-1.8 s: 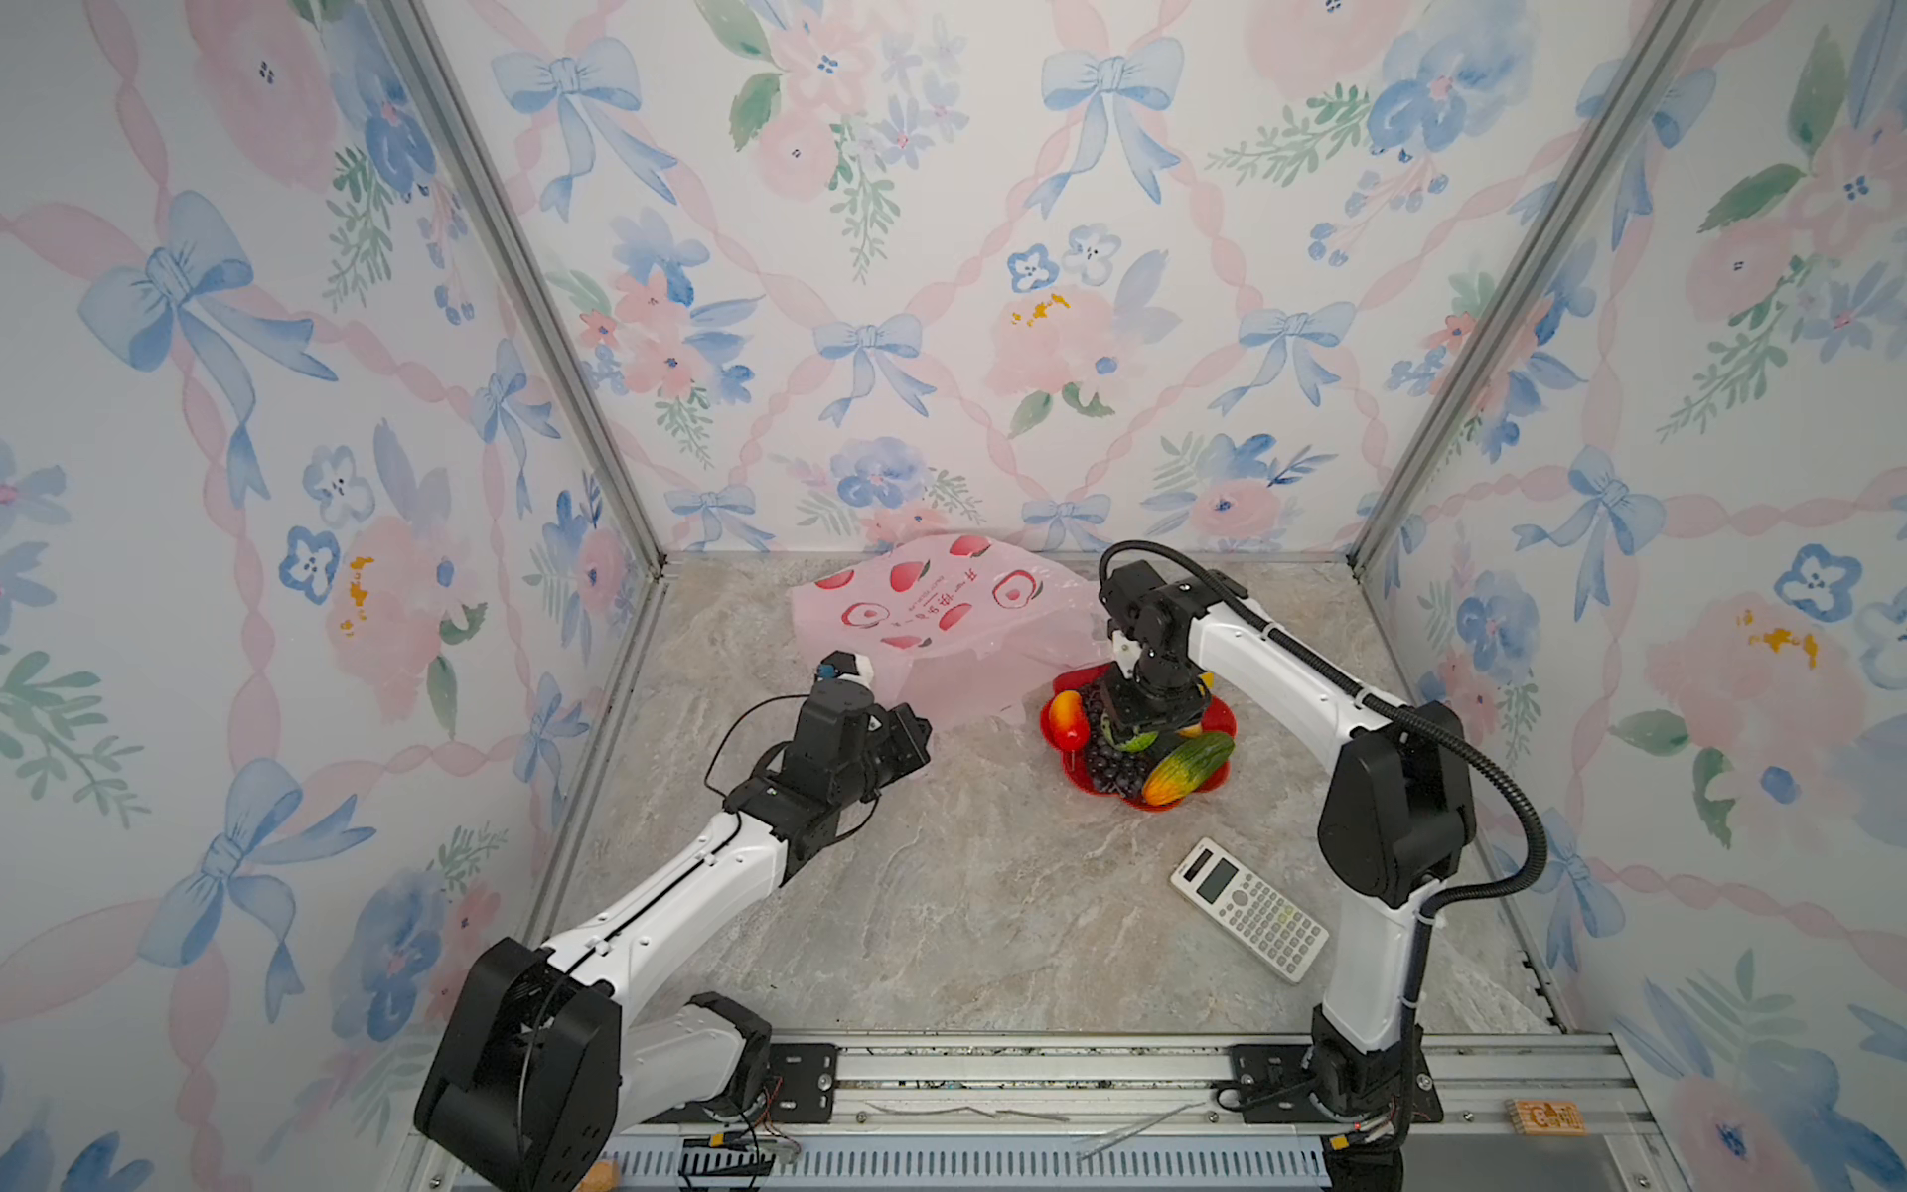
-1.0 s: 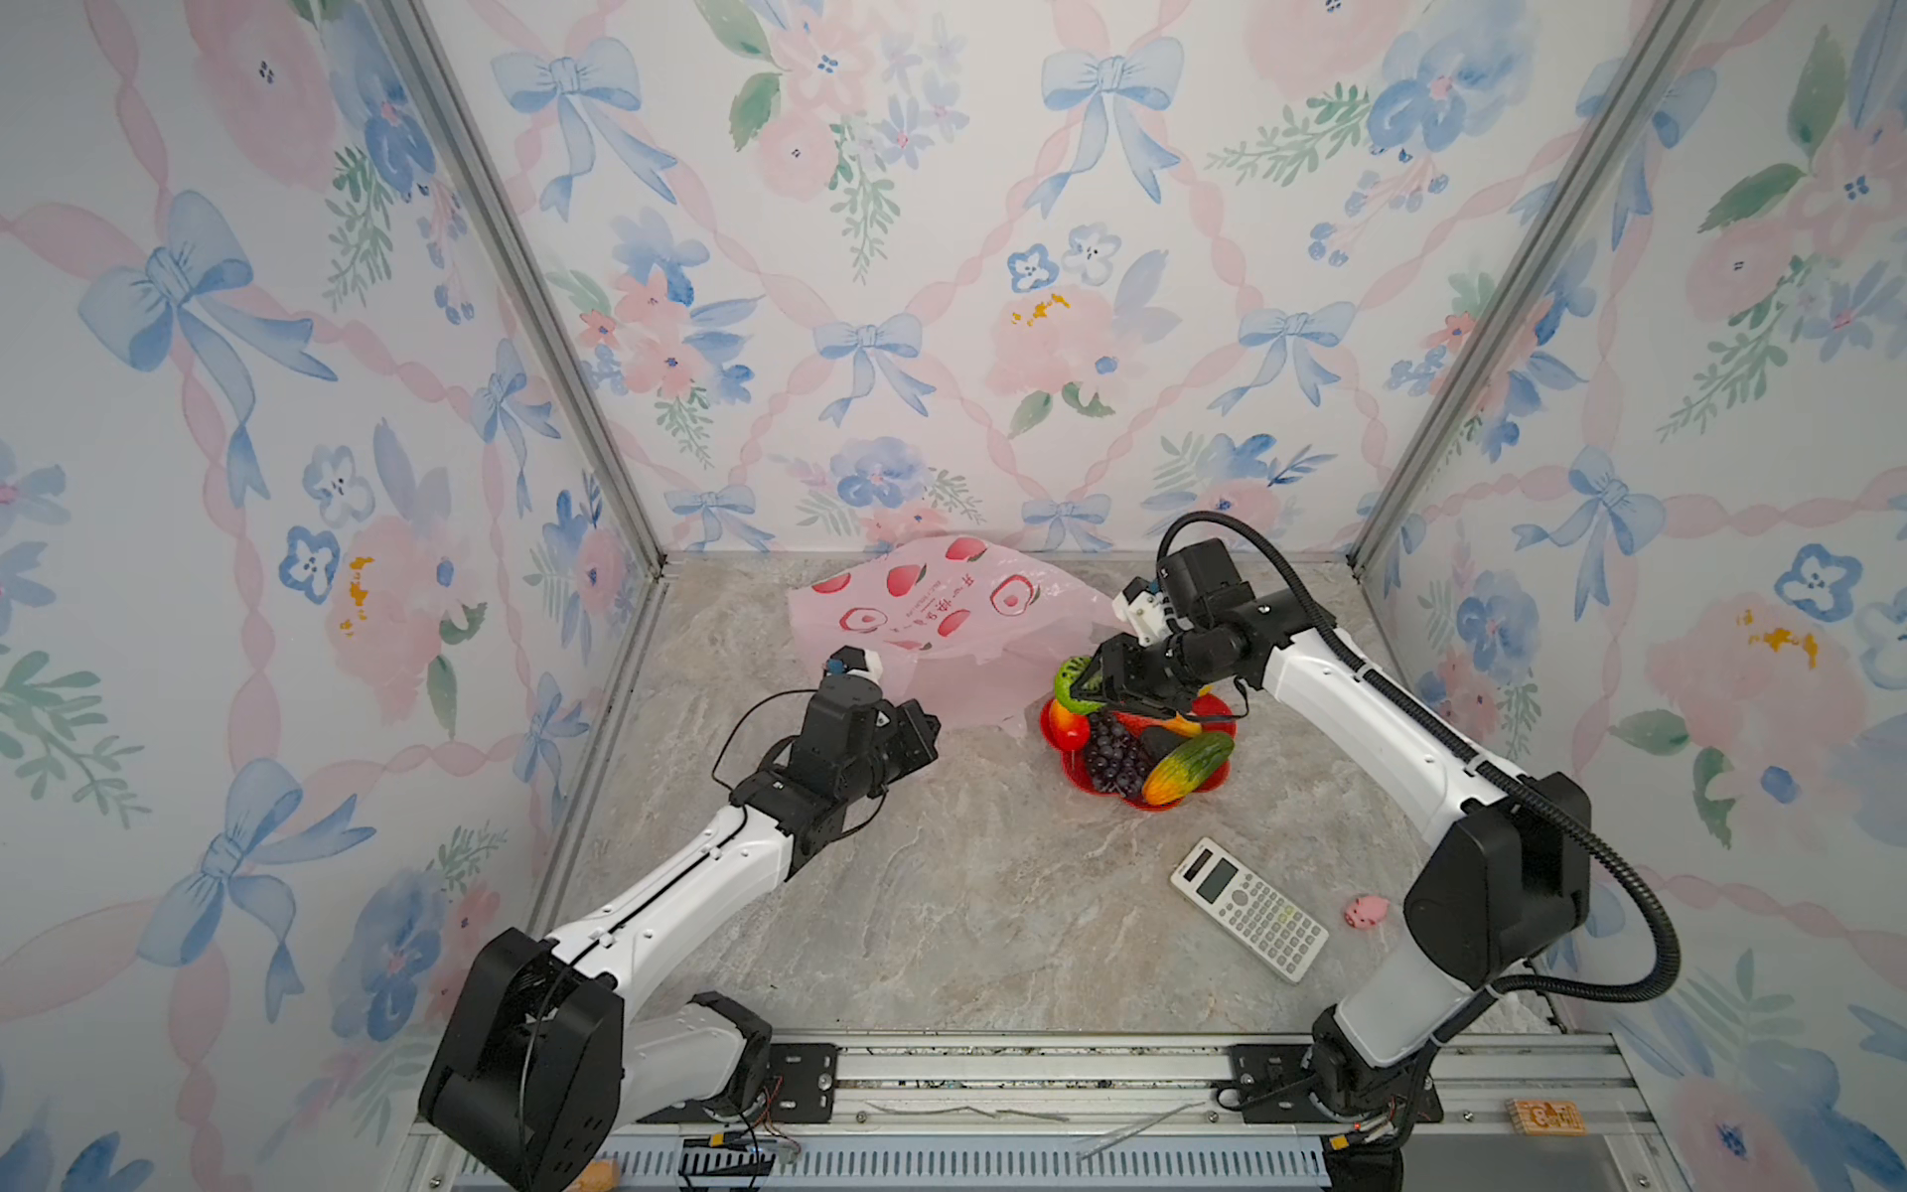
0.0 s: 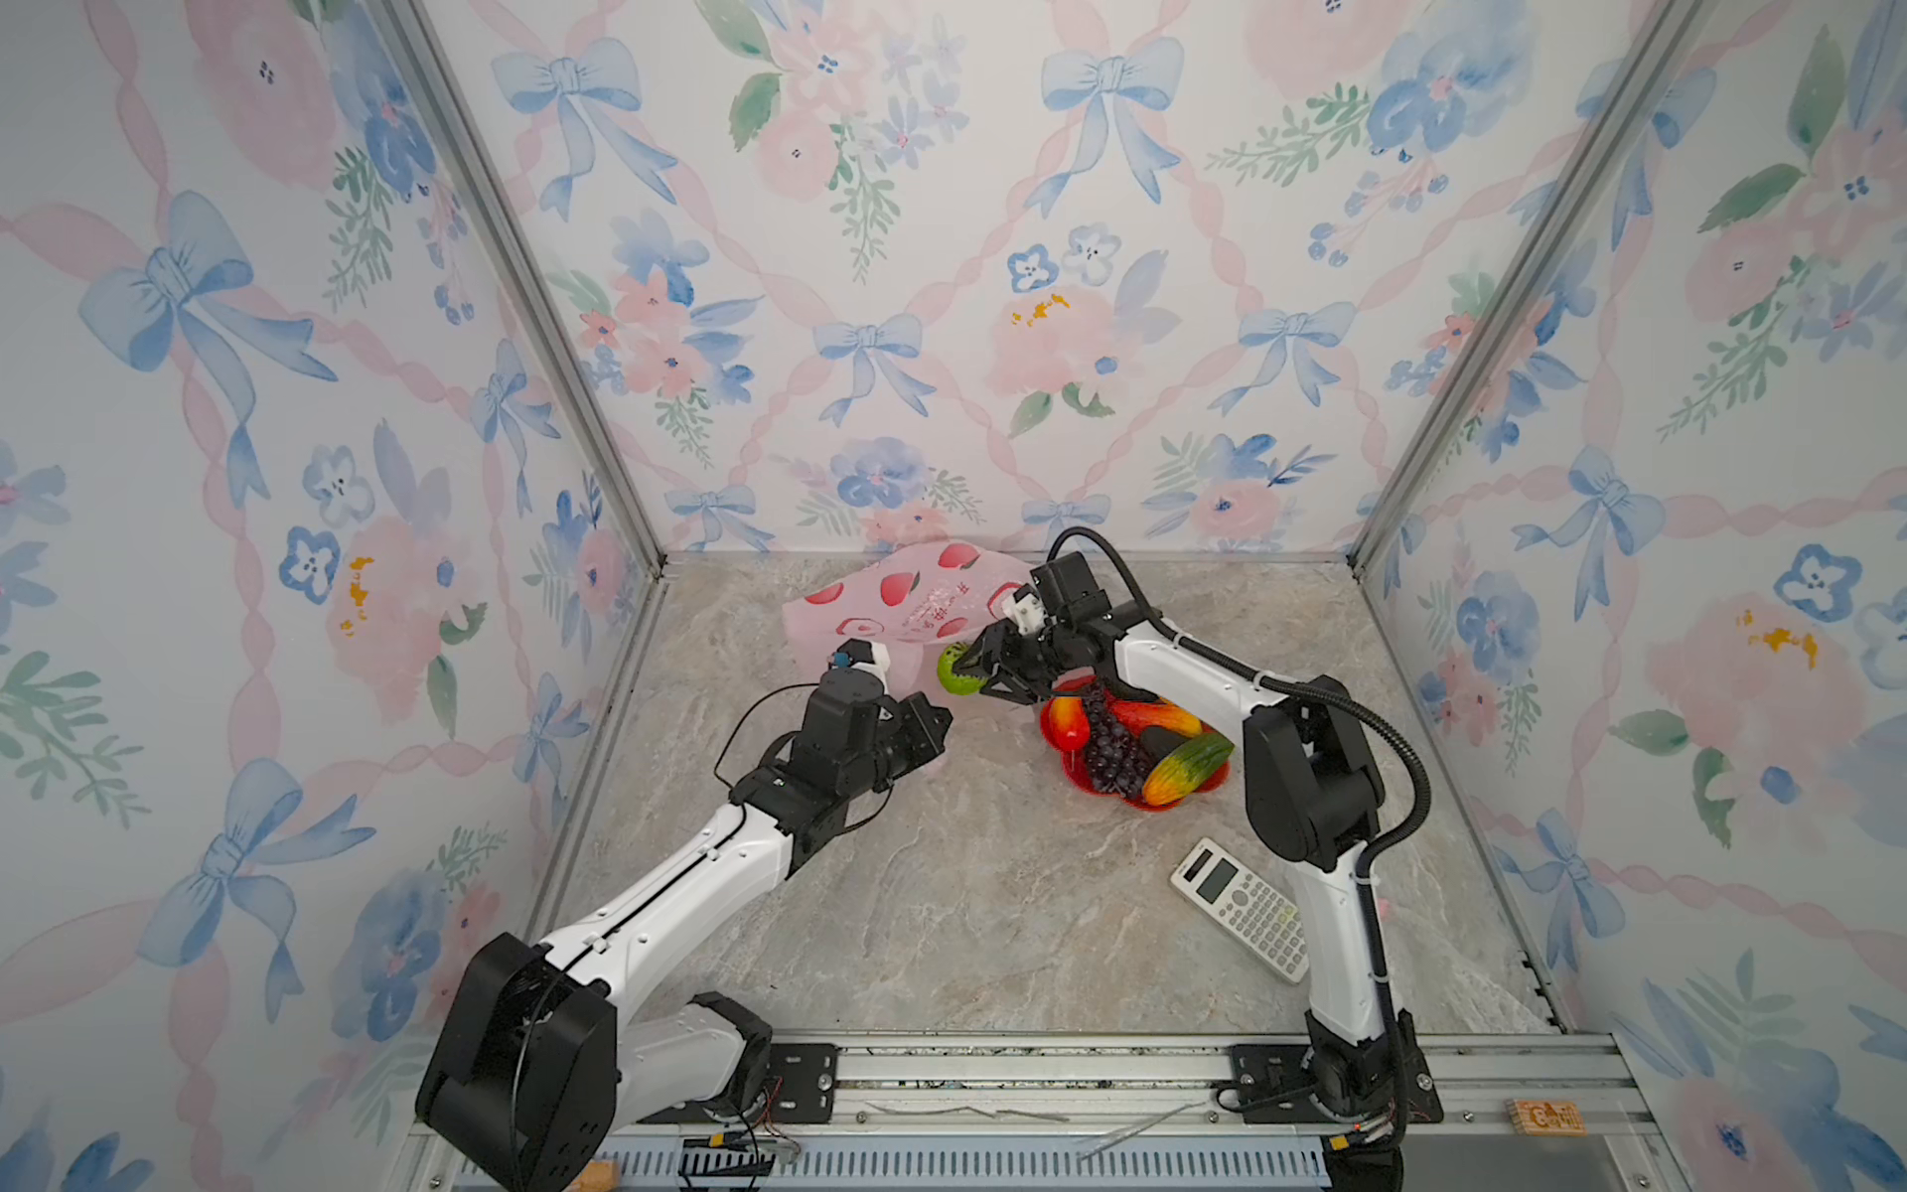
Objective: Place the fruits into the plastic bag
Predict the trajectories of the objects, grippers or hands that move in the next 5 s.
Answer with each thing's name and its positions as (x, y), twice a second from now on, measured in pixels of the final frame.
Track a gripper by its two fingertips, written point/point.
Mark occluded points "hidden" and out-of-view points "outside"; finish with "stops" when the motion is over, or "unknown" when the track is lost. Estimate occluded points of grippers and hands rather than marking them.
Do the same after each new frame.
robot's right gripper: (953, 669)/(978, 689) (908, 625)/(939, 655) (930, 625)/(966, 652) (1026, 604)/(1086, 622) (1240, 658)/(1284, 720) (1199, 759)/(1249, 814) (1185, 754)/(1227, 794) (1179, 749)/(1214, 783) (1175, 741)/(1201, 766) (1179, 740)/(1198, 758) (1199, 705)/(1212, 728)

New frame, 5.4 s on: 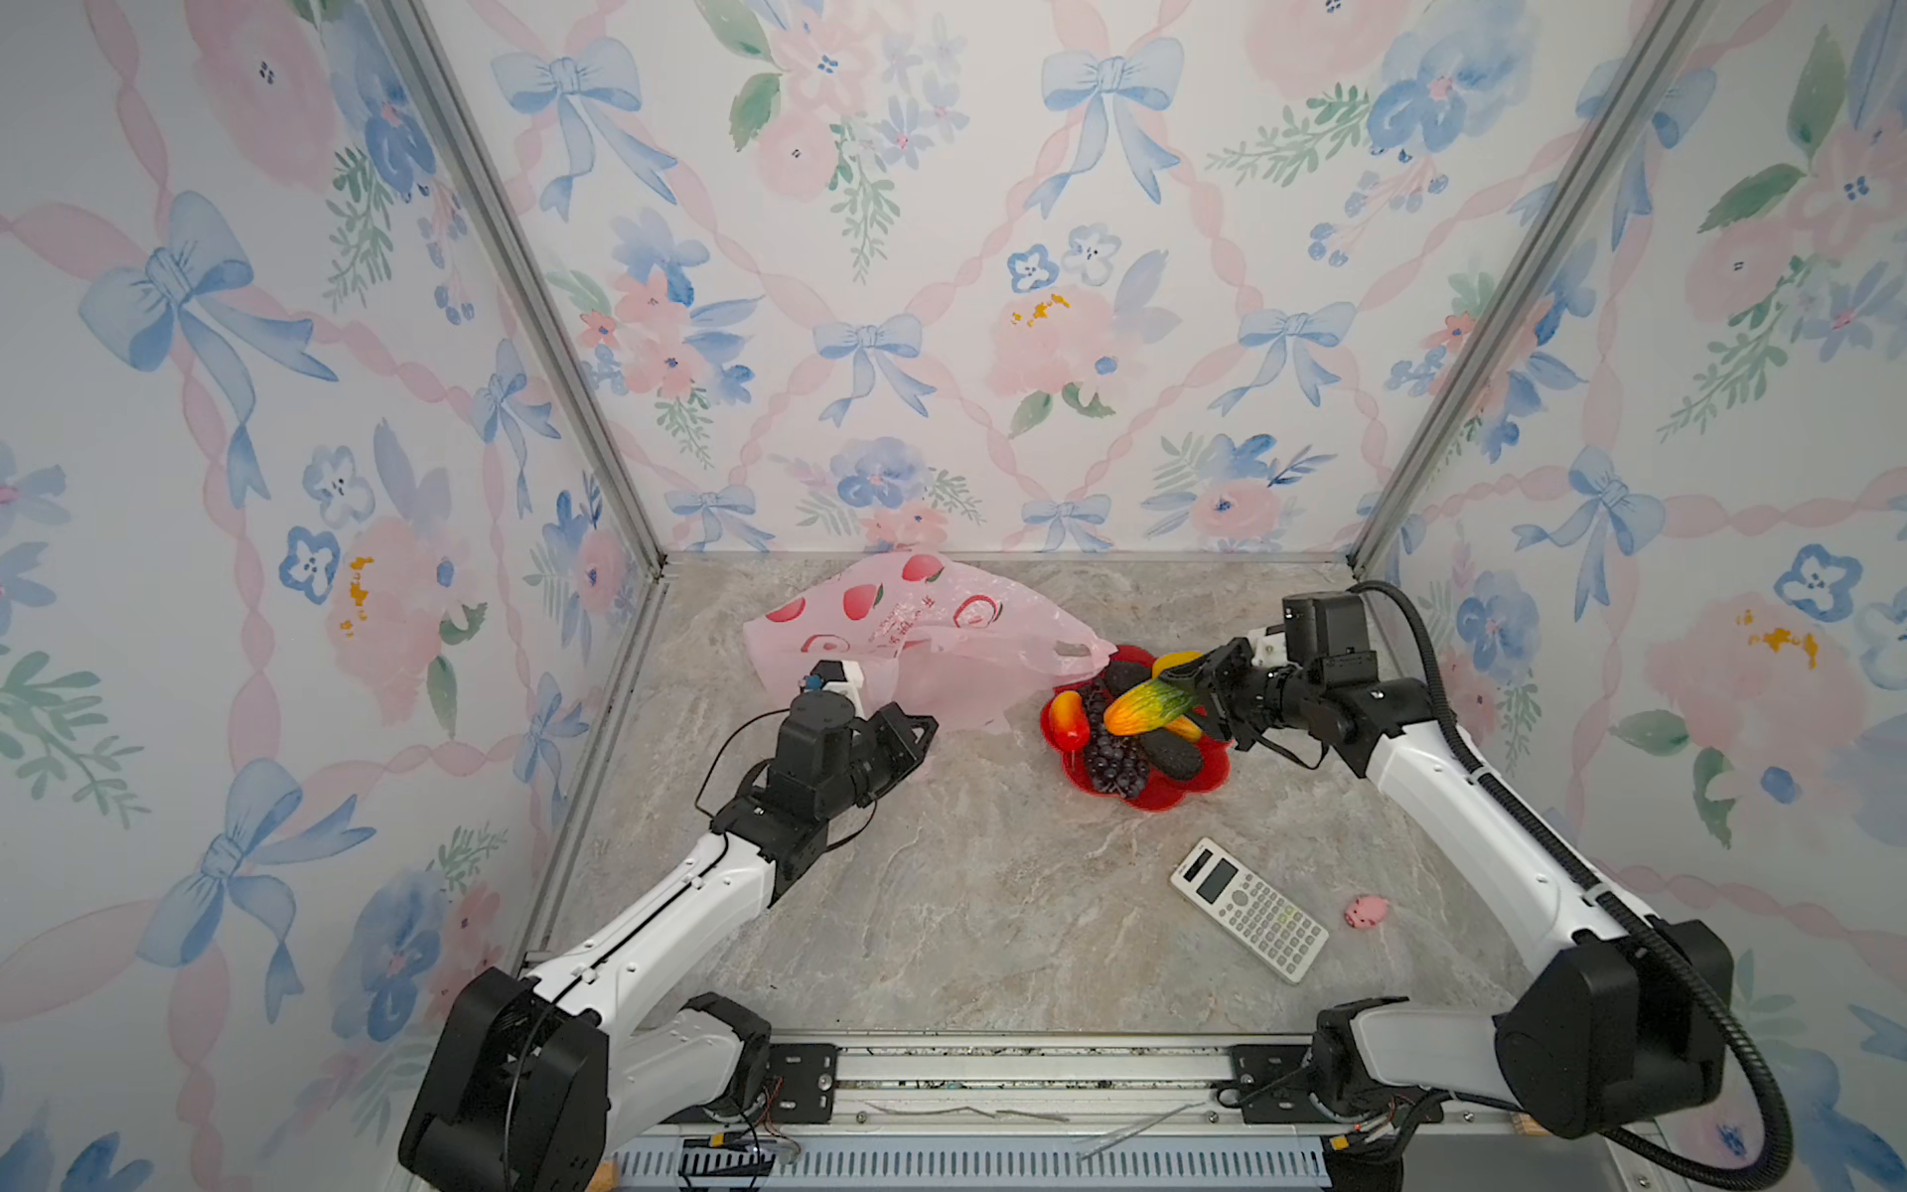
pink plastic bag: (915, 635) (912, 635) (908, 635) (891, 642) (886, 644) (883, 646) (877, 651) (873, 653) (870, 653) (879, 650) (888, 653)
green and orange papaya: (1153, 700) (1067, 688) (982, 677) (950, 682) (950, 699) (936, 713) hidden hidden (894, 665) hidden hidden
robot's left gripper: (934, 724)/(936, 722) (934, 721)/(935, 720) (936, 720)/(938, 719) (948, 718)/(949, 717) (953, 714)/(954, 714) (958, 712)/(959, 711) (987, 729)/(989, 728) (981, 726)/(982, 724) (938, 715)/(939, 714) stops
robot's right gripper: (1161, 676)/(1171, 700) (1057, 639)/(1068, 661) (987, 653)/(997, 675) (948, 664)/(957, 685) (967, 682)/(976, 704) (955, 696)/(963, 719) (920, 645)/(926, 667) (898, 647)/(907, 683) (937, 589)/(949, 638) (973, 547)/(983, 599) (979, 569)/(998, 634)

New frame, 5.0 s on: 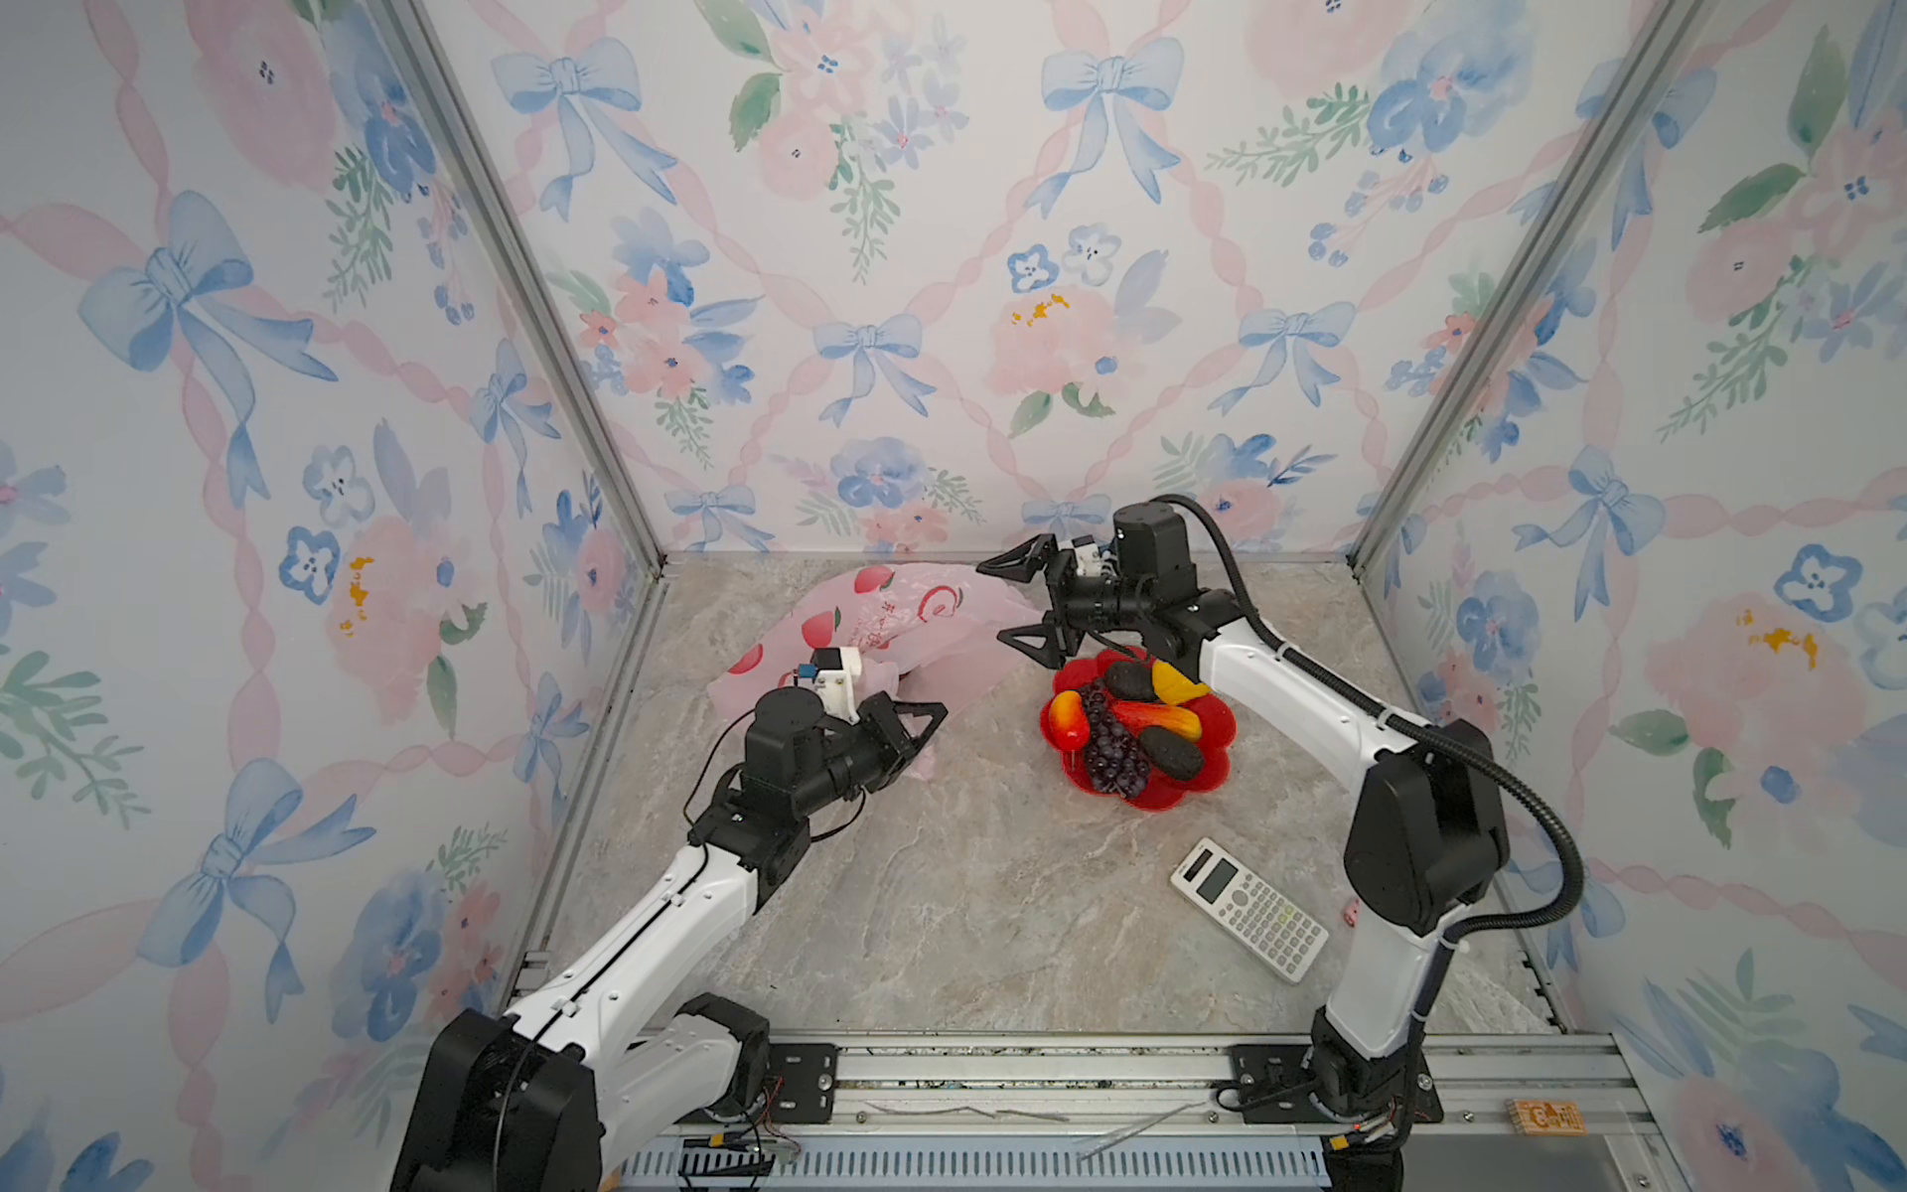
yellow fruit: (1180, 676) (1180, 676) (1180, 676) (1180, 676) (1180, 676) (1178, 675) (1177, 676) (1181, 683) (1195, 688) (1118, 656) (1013, 663)
robot's right gripper: (978, 569)/(998, 634) (1127, 628)/(1194, 659) (1193, 679)/(1262, 714) (1166, 659)/(1225, 695) (1160, 652)/(1218, 685) (1144, 660)/(1207, 687) (1153, 665)/(1198, 684) (1159, 668)/(1199, 686) (1176, 674)/(1211, 701) (1131, 637)/(1158, 669) (979, 644)/(1008, 671)

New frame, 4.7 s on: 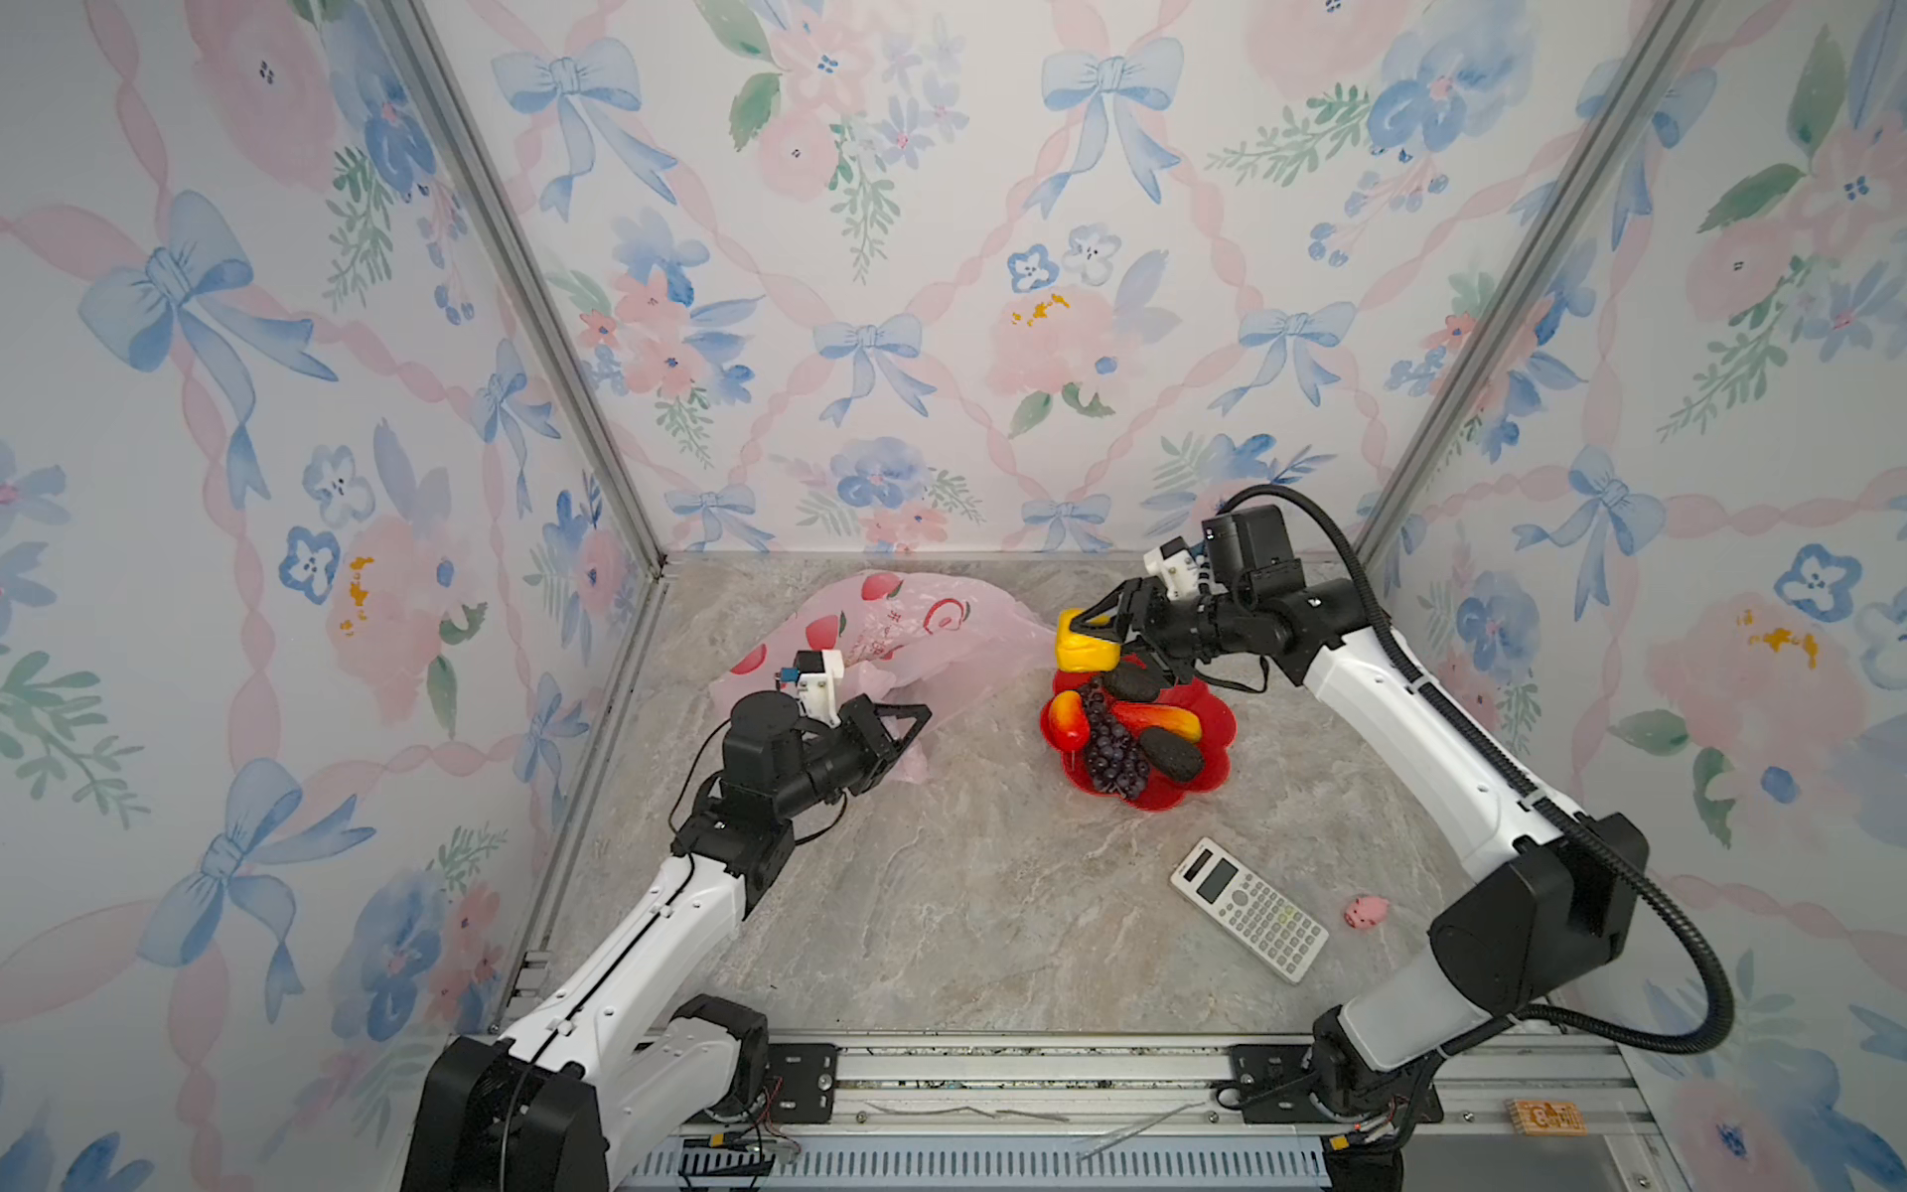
pink plastic bag: (894, 659) (888, 659) (885, 653) (903, 673) (876, 691) (876, 694) (882, 690) (888, 686) (891, 685) stops
yellow fruit: (1088, 644) (962, 676) (950, 703) hidden hidden (945, 700) (933, 709) (921, 718) stops
robot's left gripper: (928, 713)/(929, 712) (927, 713)/(928, 712) (925, 673)/(926, 672) (983, 683)/(984, 683) (984, 731)/(984, 730) (975, 737)/(976, 736) (959, 727)/(959, 726) (941, 720)/(941, 719) stops
robot's right gripper: (1073, 627)/(1100, 657) (947, 661)/(977, 686) (933, 691)/(964, 714) (916, 700)/(944, 727) (898, 677)/(920, 710) (906, 679)/(929, 711) (910, 666)/(949, 714) (919, 674)/(960, 721) (916, 679)/(958, 726) (910, 687)/(965, 726) (988, 717)/(1062, 716)

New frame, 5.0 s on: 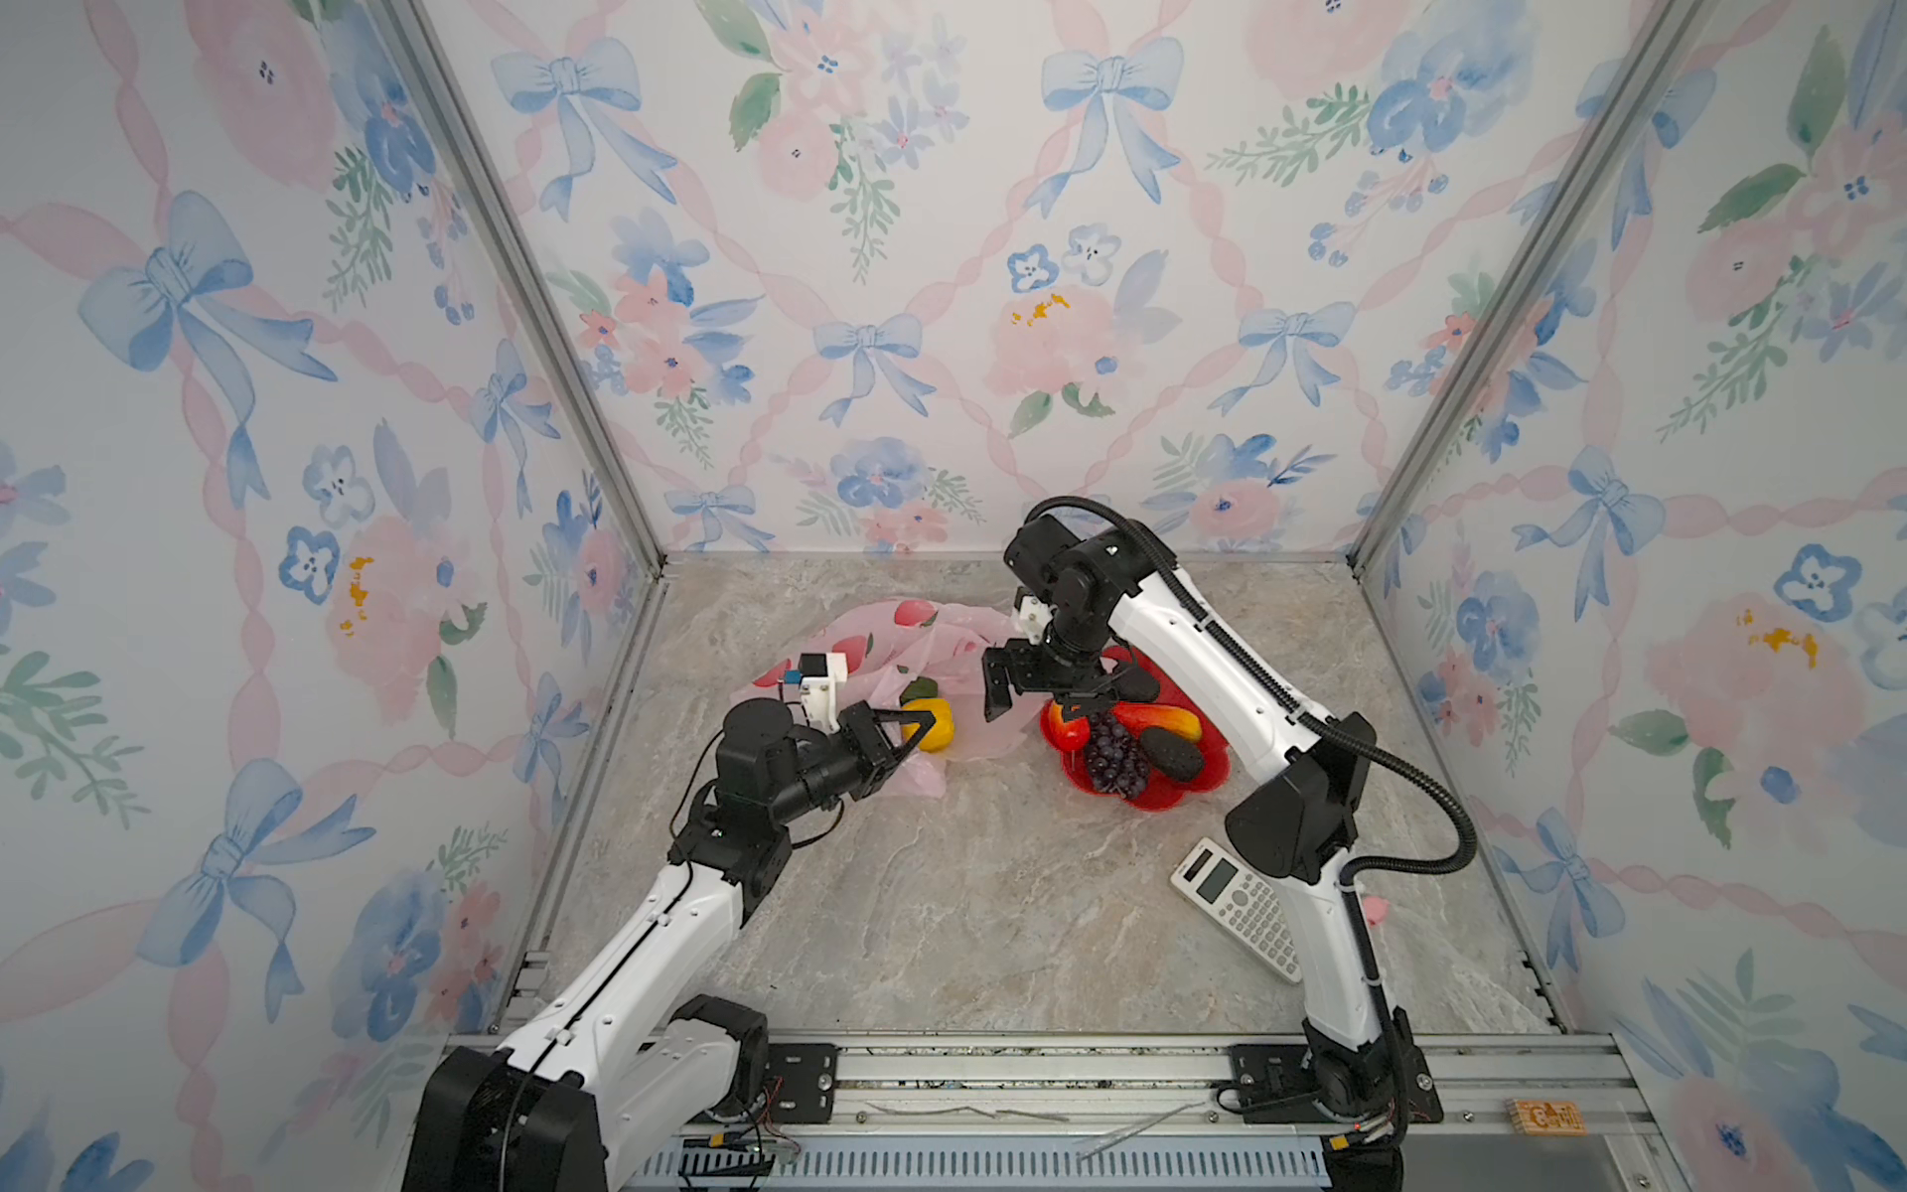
dark avocado: (1171, 751) (1171, 751) (1171, 751) (1171, 751) (1171, 751) (1171, 751) (1168, 748) (1166, 746) (1182, 728) (1186, 674) (1063, 664)
robot's right gripper: (988, 717)/(1062, 716) (1121, 731)/(1201, 727) (1144, 741)/(1218, 752) (1136, 721)/(1202, 755) (1138, 720)/(1201, 759) (1136, 731)/(1198, 769) (1133, 736)/(1194, 774) (1136, 738)/(1188, 770) (1153, 724)/(1206, 758) (1167, 656)/(1216, 696) (1020, 621)/(1065, 656)

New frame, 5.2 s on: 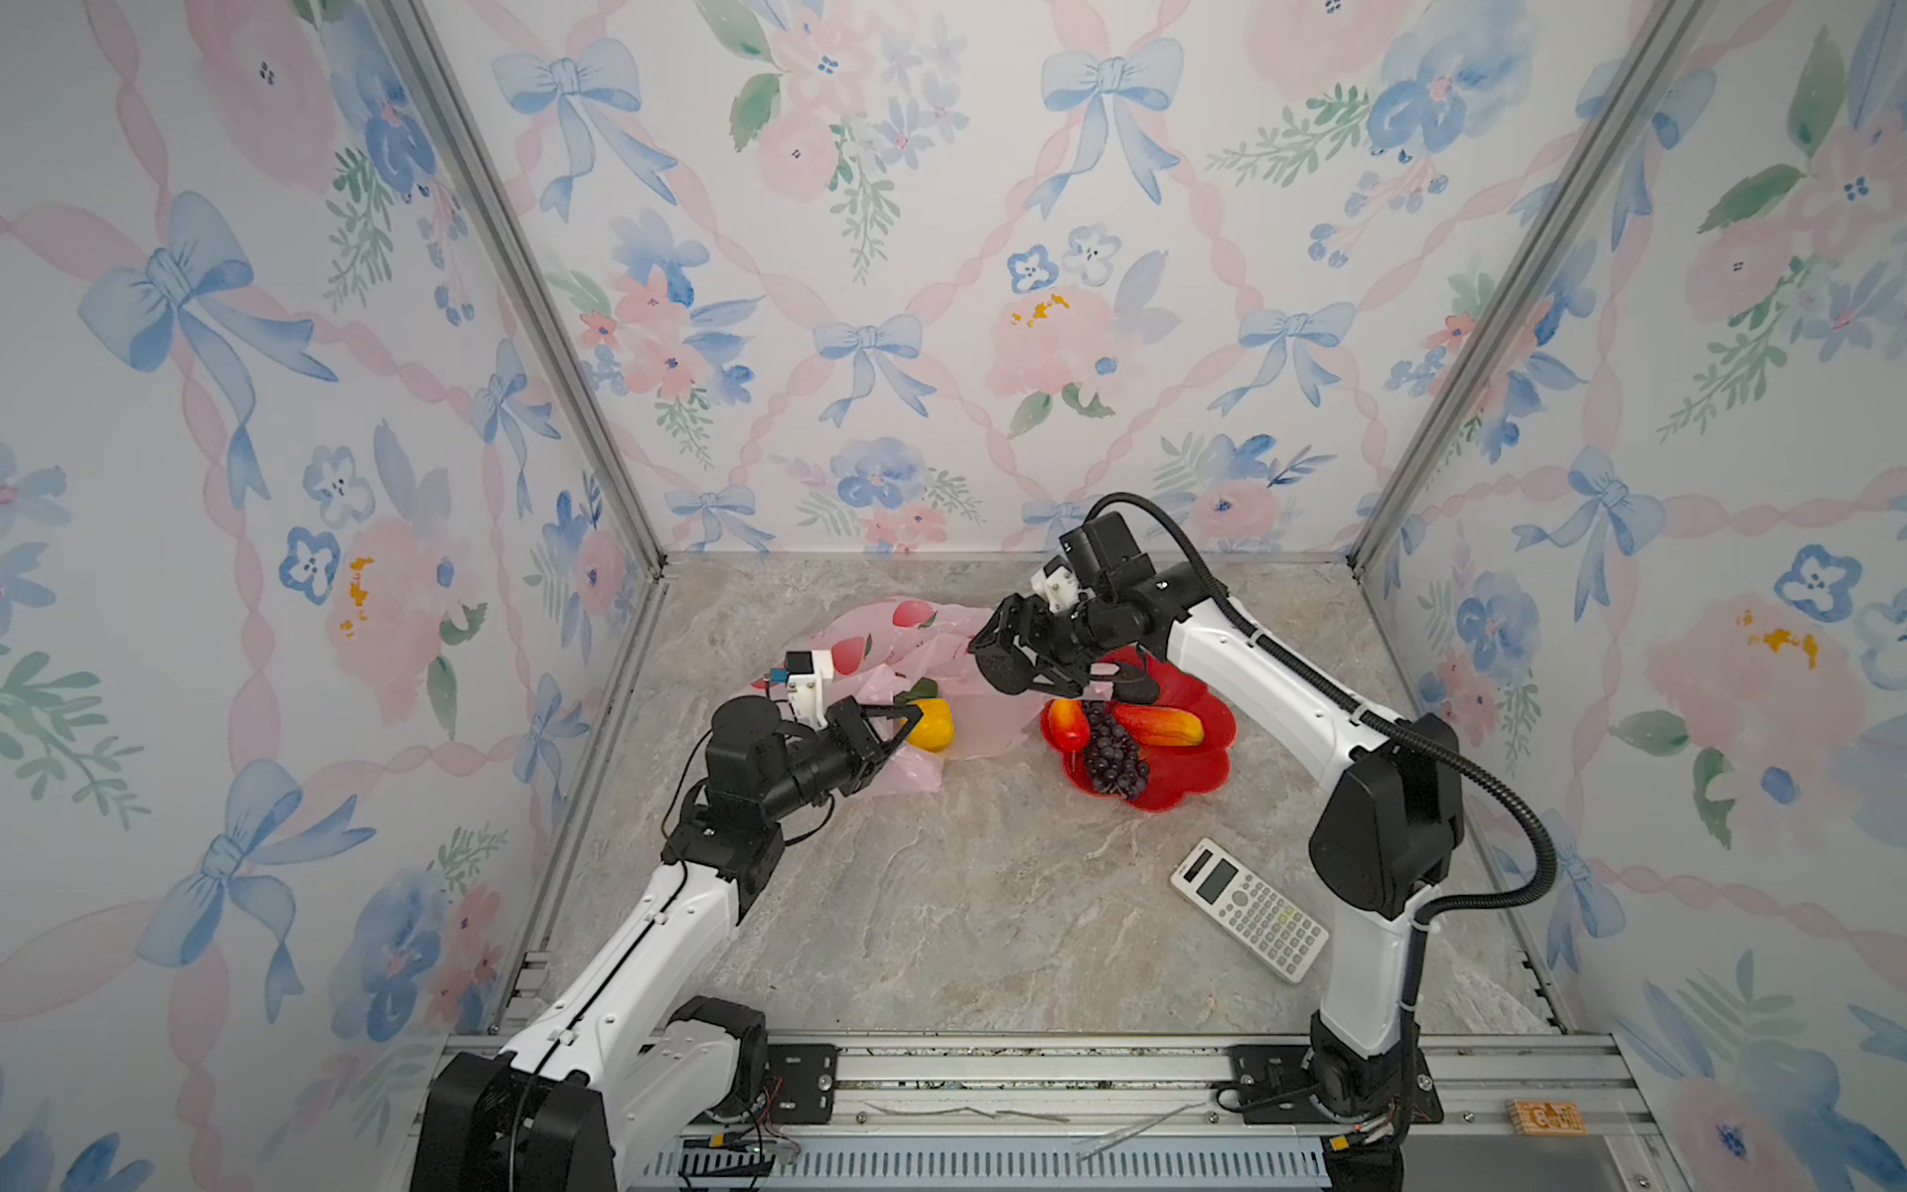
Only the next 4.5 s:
dark avocado: (1001, 665) (944, 707) (914, 715) hidden hidden hidden hidden hidden hidden hidden
robot's right gripper: (971, 649)/(1017, 680) (905, 705)/(952, 733) (863, 728)/(910, 757) (862, 732)/(916, 766) (923, 664)/(979, 695) (1007, 588)/(1059, 624) (974, 569)/(1004, 623) (968, 509)/(969, 577) (953, 441)/(931, 508) (1005, 325)/(951, 388)

